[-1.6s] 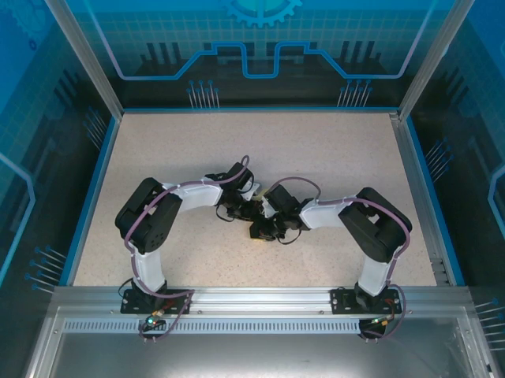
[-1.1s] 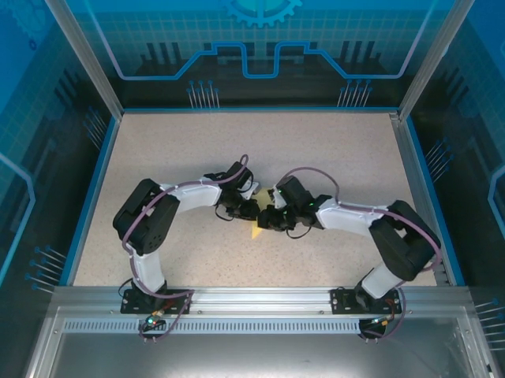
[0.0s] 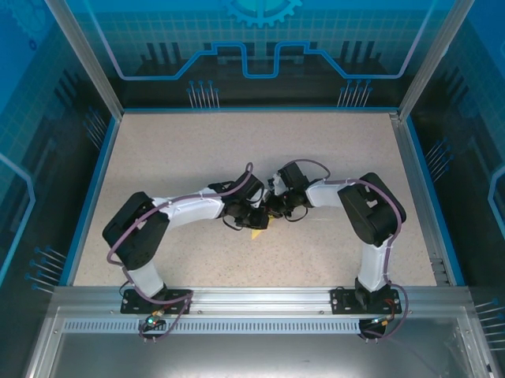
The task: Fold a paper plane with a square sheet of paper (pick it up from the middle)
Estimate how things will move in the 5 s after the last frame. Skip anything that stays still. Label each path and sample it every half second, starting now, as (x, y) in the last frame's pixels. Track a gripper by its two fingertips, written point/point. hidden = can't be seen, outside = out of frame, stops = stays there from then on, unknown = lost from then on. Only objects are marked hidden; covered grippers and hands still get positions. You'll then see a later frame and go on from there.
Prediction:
robot's left gripper: (264, 226)/(265, 226) (268, 225)/(268, 225) (256, 234)/(256, 234) (262, 230)/(262, 230) (260, 231)/(260, 231) (255, 236)/(255, 236) (249, 232)/(251, 231) (257, 221)/(258, 221) stops
robot's right gripper: (258, 213)/(260, 214) (258, 213)/(260, 214) (258, 213)/(260, 214) (258, 213)/(260, 214) (258, 213)/(260, 214) (258, 213)/(260, 214) (258, 213)/(260, 214) (257, 206)/(260, 207) (266, 213)/(269, 214) (267, 220)/(270, 221) (270, 212)/(272, 213)

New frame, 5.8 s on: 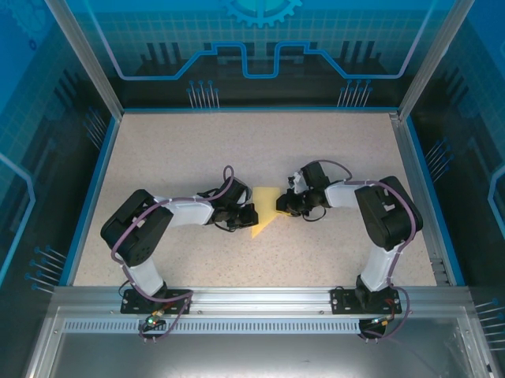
robot's left gripper: (255, 222)/(256, 222) (257, 213)/(259, 213) (254, 215)/(255, 214) stops

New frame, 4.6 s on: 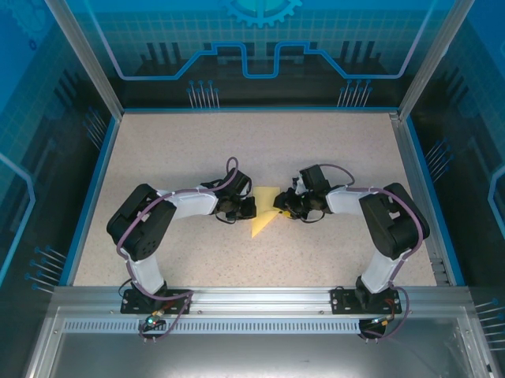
robot's left gripper: (252, 215)/(253, 215) (251, 212)/(253, 212) (247, 212)/(255, 211) (256, 229)/(268, 231) (253, 226)/(265, 229) (253, 225)/(260, 227) (255, 224)/(258, 225) (250, 226)/(250, 226) stops
robot's right gripper: (274, 207)/(279, 211) (268, 205)/(273, 208) (265, 206)/(269, 207) (265, 206)/(269, 207) (265, 206)/(268, 208) (264, 205)/(268, 206) (265, 206)/(268, 207) (268, 200)/(275, 203) (269, 201)/(274, 203) (254, 208)/(257, 209) (252, 208)/(255, 209)

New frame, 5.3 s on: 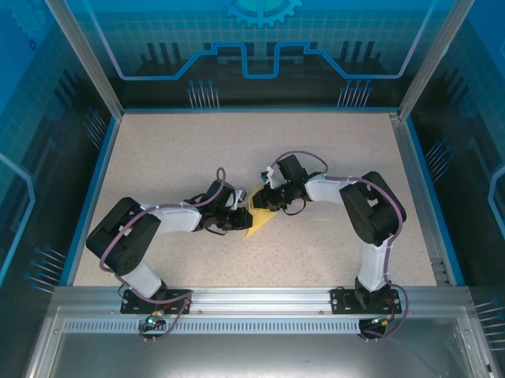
robot's left gripper: (250, 224)/(252, 223) (249, 225)/(252, 225) (249, 227)/(249, 227) (250, 228)/(250, 228) (251, 227)/(251, 227) (250, 227)/(251, 227) (250, 227)/(250, 227) (249, 229)/(250, 229) (247, 230)/(249, 230) (239, 218)/(242, 217) (250, 222)/(252, 221)

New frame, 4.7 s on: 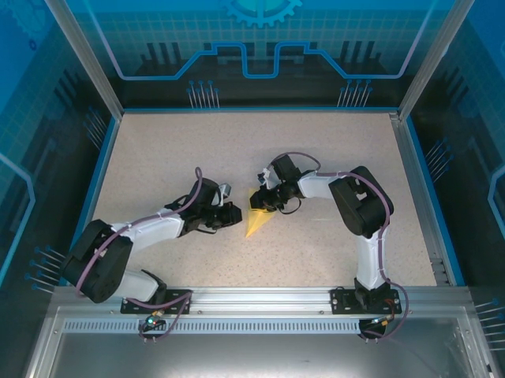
robot's left gripper: (240, 218)/(242, 217) (255, 223)/(256, 222) (254, 227)/(255, 227) (251, 230)/(252, 229) (250, 231)/(251, 231) (248, 237)/(250, 237) (239, 239)/(241, 239) (254, 222)/(257, 221) (255, 224)/(257, 223) (252, 226)/(252, 225) (252, 226)/(252, 226)

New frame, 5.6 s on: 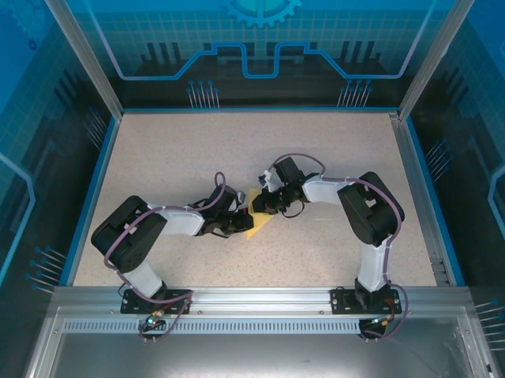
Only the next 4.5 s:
robot's right gripper: (252, 212)/(253, 212) (252, 215)/(254, 215) (251, 212)/(254, 213) (252, 210)/(254, 210) (256, 200)/(259, 201) (256, 196)/(259, 197) (262, 185)/(265, 187) (267, 182)/(271, 183) (253, 204)/(257, 205) (255, 207)/(257, 208)

